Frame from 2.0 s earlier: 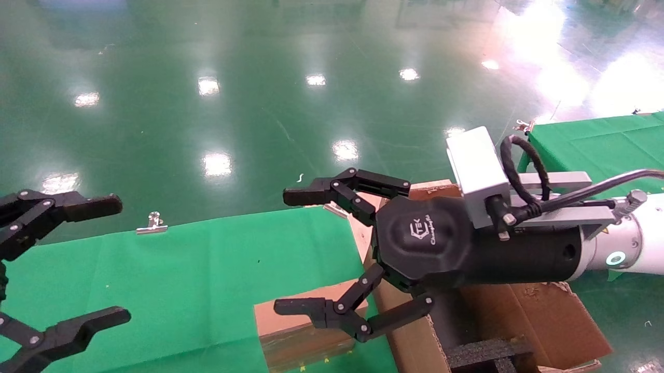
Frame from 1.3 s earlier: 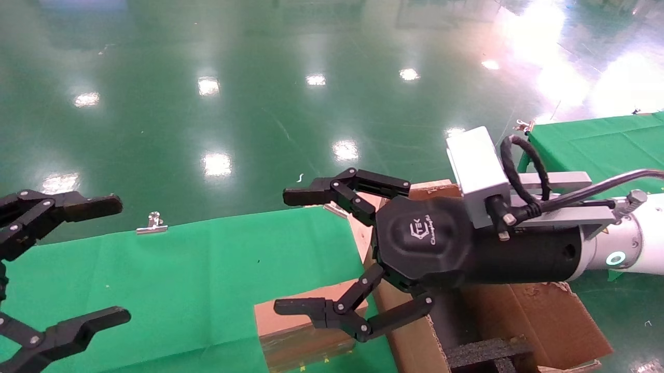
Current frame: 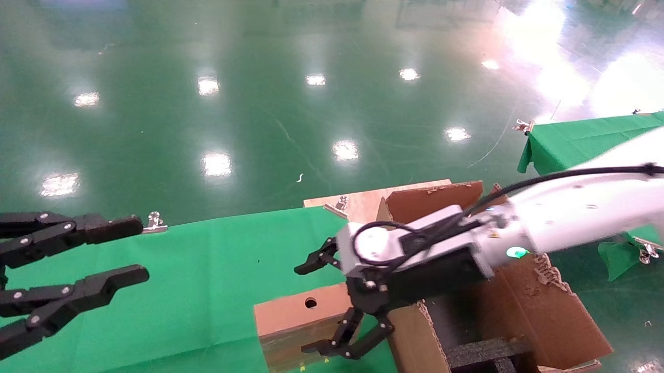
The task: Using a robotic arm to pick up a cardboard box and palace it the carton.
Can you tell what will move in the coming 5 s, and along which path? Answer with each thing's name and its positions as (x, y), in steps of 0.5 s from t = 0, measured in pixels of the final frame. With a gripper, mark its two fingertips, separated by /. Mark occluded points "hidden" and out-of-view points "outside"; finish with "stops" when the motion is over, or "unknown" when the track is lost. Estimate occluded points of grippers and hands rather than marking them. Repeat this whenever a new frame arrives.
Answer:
small cardboard box: (308, 326) (308, 326) (308, 326) (308, 326) (309, 328) (325, 310) (362, 255) (400, 200) (434, 177) (464, 204) (493, 231)
robot's left gripper: (63, 292)/(59, 240) (68, 271)/(66, 256) (68, 266)/(67, 260) (68, 273)/(66, 254) (61, 298)/(56, 236) (47, 320)/(41, 225) (42, 326)/(36, 222) stops
robot's right gripper: (305, 342)/(297, 280) (320, 336)/(305, 286) (335, 337)/(314, 292) (333, 336)/(313, 295) (327, 331)/(314, 304) (316, 304)/(311, 292) (310, 200)/(307, 188) (359, 156)/(356, 143) (486, 180)/(485, 168) (520, 223)/(519, 211) (520, 228)/(520, 216)

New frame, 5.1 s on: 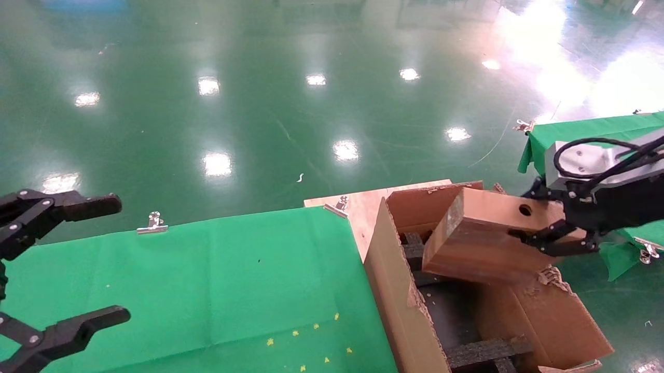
small cardboard box: (499, 236) (547, 237) (539, 247) (526, 278) (524, 265) (522, 267) (515, 270) (510, 261) (510, 268) (505, 284) (502, 291)
robot's right gripper: (525, 229)/(525, 217) (552, 232)/(559, 225) (538, 243)/(547, 239) (526, 264)/(535, 261) (528, 251)/(537, 249) (525, 254)/(534, 253) (524, 253)/(532, 252) (519, 241)/(527, 239) (520, 255)/(527, 253) (512, 277)/(519, 275) (501, 299)/(507, 297)

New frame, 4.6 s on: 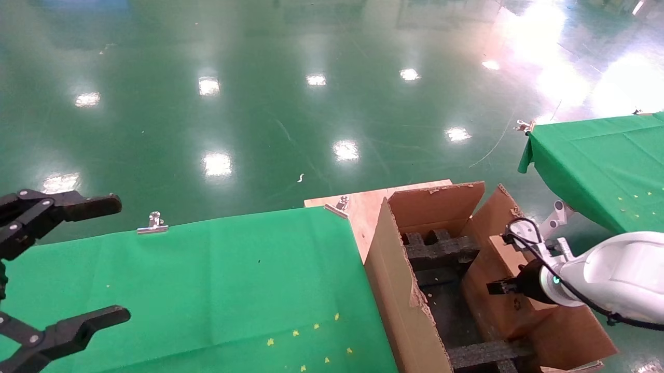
small cardboard box: (504, 287) (502, 292) (499, 297) (497, 301) (489, 301) (479, 304) stops
robot's right gripper: (510, 282)/(516, 280) (499, 301)/(505, 300) (496, 303)/(501, 301) (492, 297)/(502, 293) (484, 284)/(507, 277) (464, 230)/(497, 218) (425, 154)/(460, 138) (424, 147)/(459, 131) (405, 177)/(436, 160) (356, 218)/(382, 195) (299, 256)/(316, 213)

